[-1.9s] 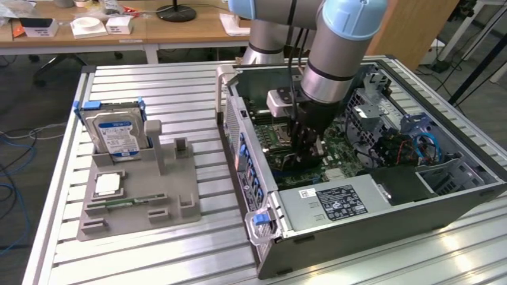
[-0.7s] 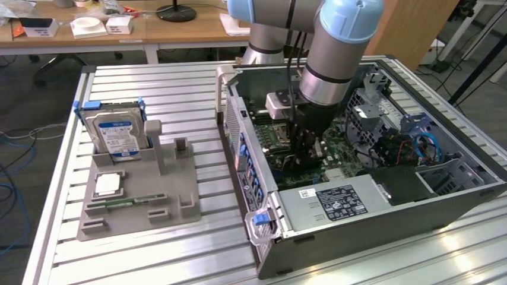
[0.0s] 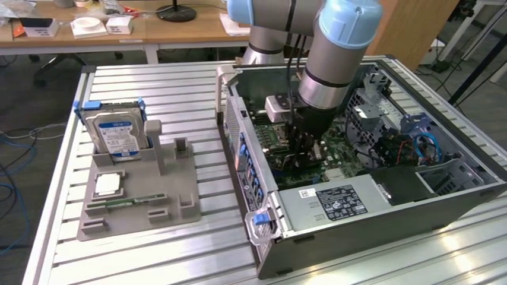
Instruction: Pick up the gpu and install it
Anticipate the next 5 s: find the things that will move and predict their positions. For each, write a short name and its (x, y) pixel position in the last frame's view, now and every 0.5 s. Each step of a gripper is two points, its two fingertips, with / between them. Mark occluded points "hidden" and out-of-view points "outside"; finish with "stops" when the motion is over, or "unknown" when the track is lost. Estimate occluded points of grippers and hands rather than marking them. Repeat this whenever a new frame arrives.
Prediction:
gripper: (290, 163)/(294, 171) (290, 162)/(294, 171) (288, 159)/(296, 174) (289, 155)/(297, 172) (291, 148)/(299, 166) (291, 142)/(299, 158) (292, 145)/(298, 156) (294, 149)/(295, 152) stops

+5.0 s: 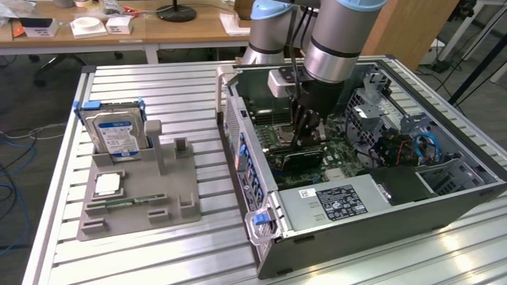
gripper: (295, 150)/(295, 150) (294, 153)/(294, 153) (294, 155)/(294, 155) (295, 151)/(295, 151) (295, 148)/(295, 148) (290, 149)/(291, 149) (284, 150)/(285, 150) (280, 150)/(280, 151) (276, 151)/(276, 151) (273, 151)/(273, 151) (270, 151)/(270, 151)

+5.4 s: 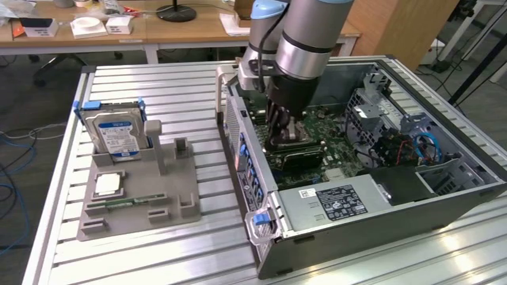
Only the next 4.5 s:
gripper: (269, 150)/(269, 150) (269, 149)/(269, 150) (269, 147)/(269, 147) (267, 145)/(267, 146) (260, 145)/(260, 145) (259, 145)/(259, 145) (258, 146)/(258, 146) (259, 147)/(259, 147) (260, 148)/(260, 148) (266, 147)/(266, 147)

